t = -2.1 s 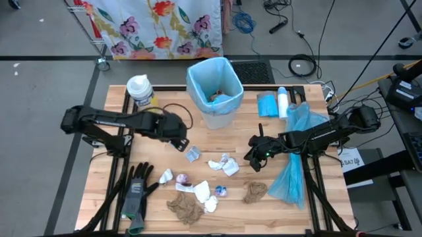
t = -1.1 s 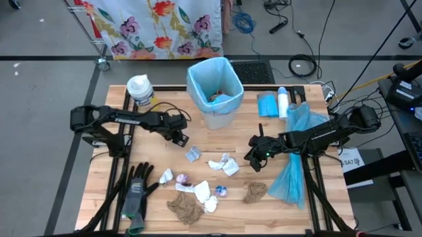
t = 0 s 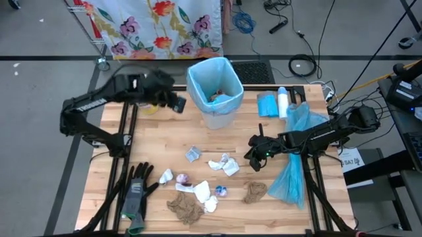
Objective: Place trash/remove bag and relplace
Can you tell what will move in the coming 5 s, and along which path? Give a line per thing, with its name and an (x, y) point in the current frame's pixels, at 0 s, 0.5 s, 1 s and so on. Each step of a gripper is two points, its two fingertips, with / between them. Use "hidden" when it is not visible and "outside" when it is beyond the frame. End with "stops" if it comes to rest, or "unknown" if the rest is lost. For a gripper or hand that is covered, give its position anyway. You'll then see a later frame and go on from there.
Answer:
crumpled printed paper: (193, 154) (193, 154) (193, 154) (193, 154) (193, 154) (193, 154) (194, 154) (195, 153) (198, 153) (200, 153) (203, 152)
robot's left gripper: (180, 100)/(180, 100) (206, 77)/(206, 77) (212, 75)/(215, 77) (194, 97)/(197, 101) (183, 126)/(186, 131) (189, 149)/(192, 152) (191, 151)/(195, 154) (189, 148)/(197, 155) (193, 152)/(199, 161) (194, 154)/(199, 159) (199, 158)/(199, 158)

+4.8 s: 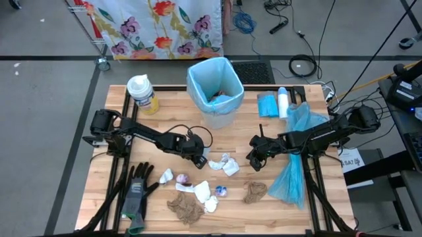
crumpled printed paper: (203, 152) (202, 153) (200, 157) (199, 159) (199, 161) (199, 162) (201, 161) (212, 155) (217, 142) (218, 98) (220, 69)
robot's left gripper: (197, 158)/(197, 158) (198, 156)/(198, 156) (197, 155)/(197, 155) (200, 158)/(200, 162) (202, 149)/(199, 160) (204, 153)/(200, 163) (199, 164)/(198, 167) (206, 158)/(206, 158) (215, 146)/(215, 146) (218, 96)/(218, 96) (219, 65)/(219, 65)

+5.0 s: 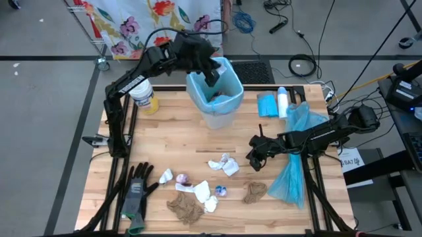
crumpled printed paper: (220, 69) (217, 68) (217, 74) (216, 80) (217, 88) (218, 86) (218, 83) (212, 94) (210, 98) stops
robot's left gripper: (219, 65)/(219, 65) (210, 63)/(215, 67) (212, 67)/(218, 73) (209, 71)/(216, 78) (209, 76)/(217, 87) (211, 75)/(216, 87) (214, 65)/(219, 78) (213, 65)/(217, 78) (187, 68)/(194, 79) (169, 106)/(180, 116) (167, 155)/(177, 160)
robot's right gripper: (246, 157)/(246, 157) (245, 156)/(245, 156) (245, 156)/(245, 156) (245, 155)/(245, 155) (244, 155)/(244, 155) (240, 116)/(240, 116) (226, 76)/(226, 76) (220, 73)/(220, 73) (250, 82)/(250, 82) (256, 125)/(256, 125) (253, 140)/(253, 140)

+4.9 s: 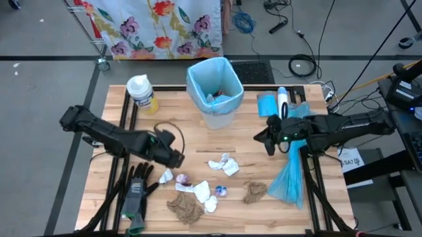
small white paper wad: (166, 176) (166, 176) (166, 176) (167, 178) (166, 172) hidden (198, 75) (209, 87) (218, 95) stops
robot's left gripper: (168, 149)/(178, 154) (165, 164)/(176, 165) (163, 173)/(175, 173) (167, 176)/(168, 176) (170, 168)/(170, 168) (186, 132)/(186, 132) (192, 87)/(192, 87) (209, 64)/(211, 65) (207, 67)/(211, 68) (182, 109)/(187, 113) (177, 157)/(182, 161)
robot's right gripper: (254, 138)/(254, 138) (252, 146)/(252, 146) (252, 148)/(252, 148) stops

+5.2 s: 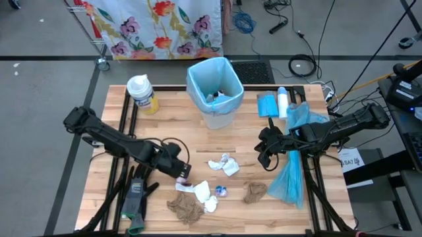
pink crumpled wrapper: (182, 178) hidden hidden hidden hidden (201, 78) (214, 73) (217, 97) stops
robot's left gripper: (179, 166)/(184, 168) (179, 175)/(185, 177) (181, 180)/(186, 181) (182, 175)/(182, 175) (186, 139)/(186, 139) (198, 77)/(199, 77) (210, 67)/(214, 68) (197, 76)/(204, 80) (178, 124)/(185, 129) (177, 160)/(182, 162) (171, 164)/(177, 166)
robot's right gripper: (254, 149)/(254, 149) (255, 149)/(255, 149) (255, 149)/(255, 149) (256, 149)/(256, 149) (254, 157)/(254, 157) (253, 157)/(253, 157) (253, 157)/(253, 157) (253, 157)/(253, 157) (253, 157)/(253, 157) (250, 162)/(250, 160) (240, 174)/(239, 166)

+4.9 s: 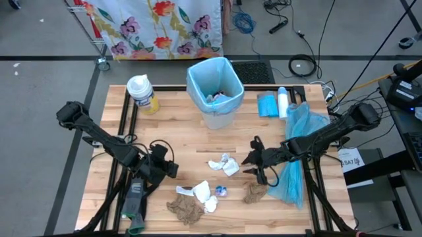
folded white paper: (231, 167) (231, 167) (229, 165) (220, 133) (211, 101) (218, 92) (222, 86) stops
robot's left gripper: (173, 164)/(179, 166) (165, 160)/(171, 164) (167, 156)/(171, 161) (169, 157)/(173, 161) stops
robot's right gripper: (242, 172)/(241, 165) (237, 177)/(236, 170) (234, 171)/(234, 169) (231, 161)/(231, 161) (215, 106)/(215, 106) (223, 75)/(225, 73) (230, 104)/(233, 98) (225, 147)/(227, 142) (217, 161)/(218, 155) (219, 164)/(220, 158) (220, 163)/(221, 162)

